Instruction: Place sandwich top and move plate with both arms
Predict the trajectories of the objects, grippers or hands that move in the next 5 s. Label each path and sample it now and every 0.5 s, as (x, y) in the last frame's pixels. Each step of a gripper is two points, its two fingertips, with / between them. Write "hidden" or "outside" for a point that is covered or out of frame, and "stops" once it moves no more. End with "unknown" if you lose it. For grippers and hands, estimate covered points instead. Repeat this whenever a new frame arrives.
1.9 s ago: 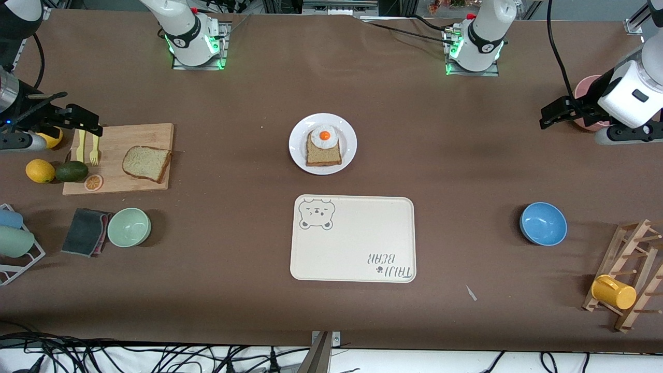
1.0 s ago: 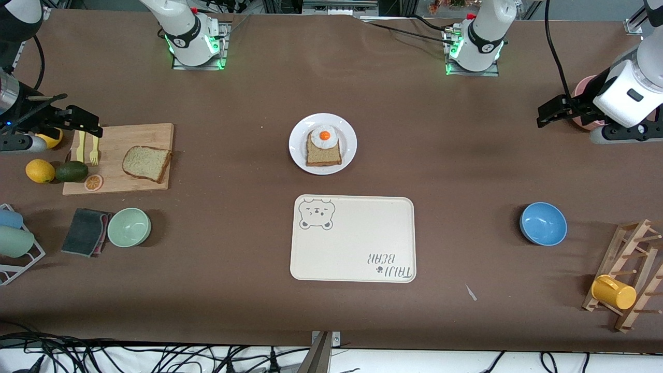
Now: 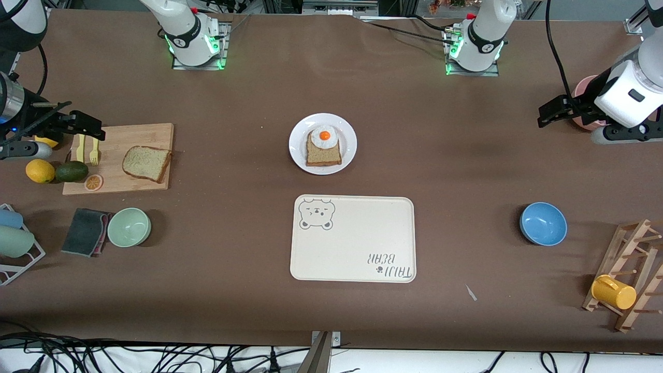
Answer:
plain bread slice: (147, 163) (147, 163) (147, 163) (147, 163) (147, 163) (147, 163) (147, 163) (147, 163) (147, 163) (145, 159) (179, 153)
robot's right gripper: (63, 138)/(102, 136) (70, 139)/(108, 137) (101, 158)/(134, 156) (126, 156)/(155, 156) (148, 158)/(173, 160) (151, 159)/(174, 160) (151, 160)/(172, 160) (156, 160)/(165, 160) (160, 160)/(162, 160) (155, 158)/(157, 158) (176, 147)/(178, 147)

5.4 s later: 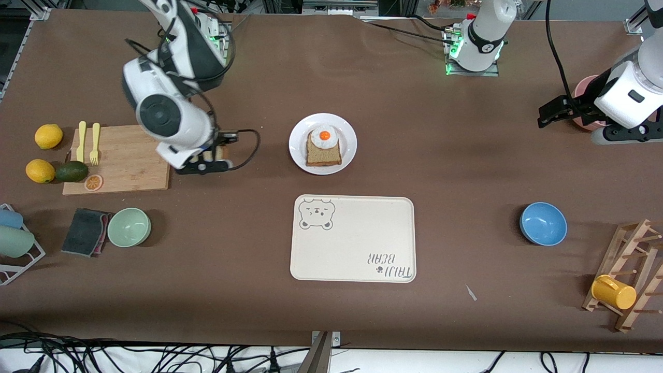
plain bread slice: (203, 149) (247, 148) (291, 147) (320, 146) stops
robot's right gripper: (217, 142)/(219, 142) (293, 131)/(294, 131) (330, 129)/(332, 129) (329, 134)/(337, 135) (314, 144)/(343, 150) (259, 165)/(289, 175) (201, 168)/(234, 175) (130, 154)/(167, 160) (100, 152)/(138, 155) (66, 129)/(104, 133) (55, 116)/(94, 120)

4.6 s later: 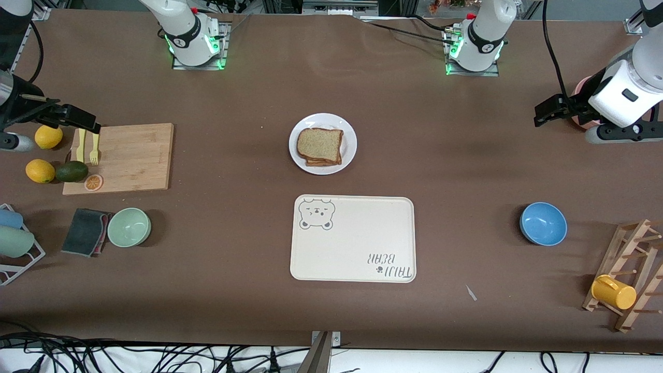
robot's right gripper: (59, 125)/(97, 129) (60, 113)/(99, 117) (62, 113)/(101, 116) (57, 122)/(97, 124) (61, 116)/(100, 118) (55, 115)/(95, 116) (56, 117)/(97, 116) (56, 115)/(98, 112) stops

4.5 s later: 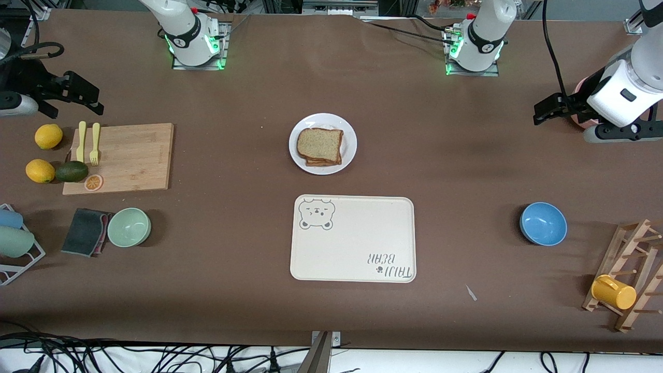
robot's left gripper: (536, 120)/(576, 119) (530, 121)/(570, 120) (528, 126)/(568, 125) (530, 127)/(570, 125) (524, 138)/(564, 137) (528, 139)/(567, 138) (512, 134)/(551, 135) (509, 135)/(549, 137) (512, 132)/(552, 133) (510, 122)/(552, 124) (516, 124)/(559, 126)

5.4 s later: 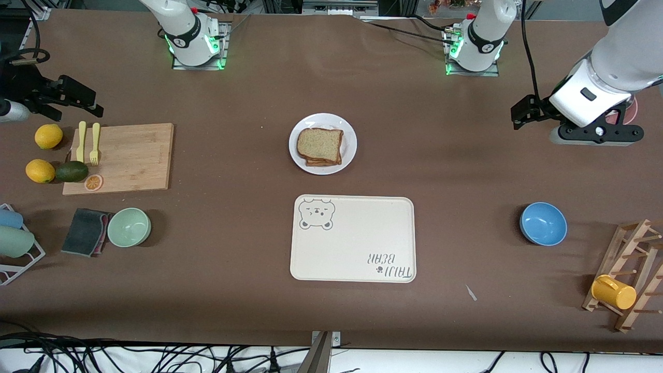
robot's left gripper: (516, 125)/(559, 127) (516, 128)/(558, 130) (509, 137)/(546, 137) (476, 139)/(511, 142) (423, 143)/(452, 148) (388, 143)/(415, 148) (359, 144)/(384, 150) (355, 145)/(379, 150) (349, 144)/(366, 146) (346, 143)/(360, 146) (342, 139)/(351, 140)
robot's right gripper: (61, 117)/(100, 113) (61, 117)/(100, 113) (62, 117)/(100, 114) (62, 118)/(100, 114) (62, 118)/(100, 114) (62, 118)/(100, 114) (58, 118)/(97, 114) (56, 117)/(94, 114) (52, 115)/(90, 112) stops

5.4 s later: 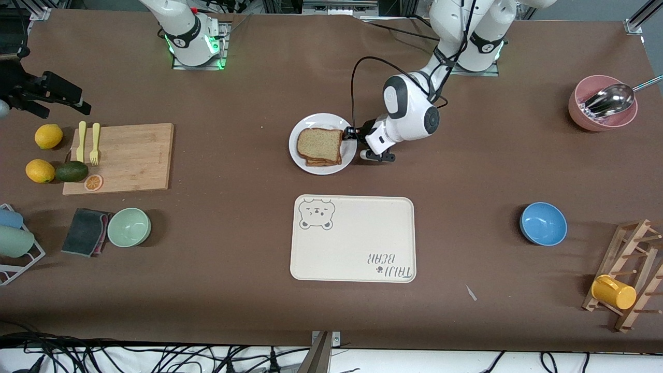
plain bread slice: (320, 144) (319, 142) (320, 144) (321, 149) (321, 165) (326, 193) (332, 221) (336, 226) stops
white round plate: (322, 143) (322, 142) (323, 144) (325, 149) (325, 164) (329, 192) (335, 220) (339, 225) stops
bread slice with egg topping: (323, 149) (322, 147) (323, 149) (324, 154) (324, 170) (330, 199) (336, 227) (340, 231) stops
robot's left gripper: (342, 137)/(348, 138) (342, 136)/(344, 137) (342, 136)/(343, 137) (346, 143)/(348, 143) (344, 157)/(346, 157) (354, 187)/(356, 187) (353, 207)/(355, 207) (357, 212)/(358, 211) (360, 218)/(367, 217) (380, 213)/(395, 213) (424, 184)/(449, 193)
robot's right gripper: (50, 114)/(88, 111) (49, 115)/(87, 112) (48, 115)/(86, 112) (48, 115)/(86, 112) (52, 116)/(89, 111) (47, 114)/(83, 110) (41, 113)/(78, 108) (40, 113)/(77, 108) (39, 113)/(76, 108) stops

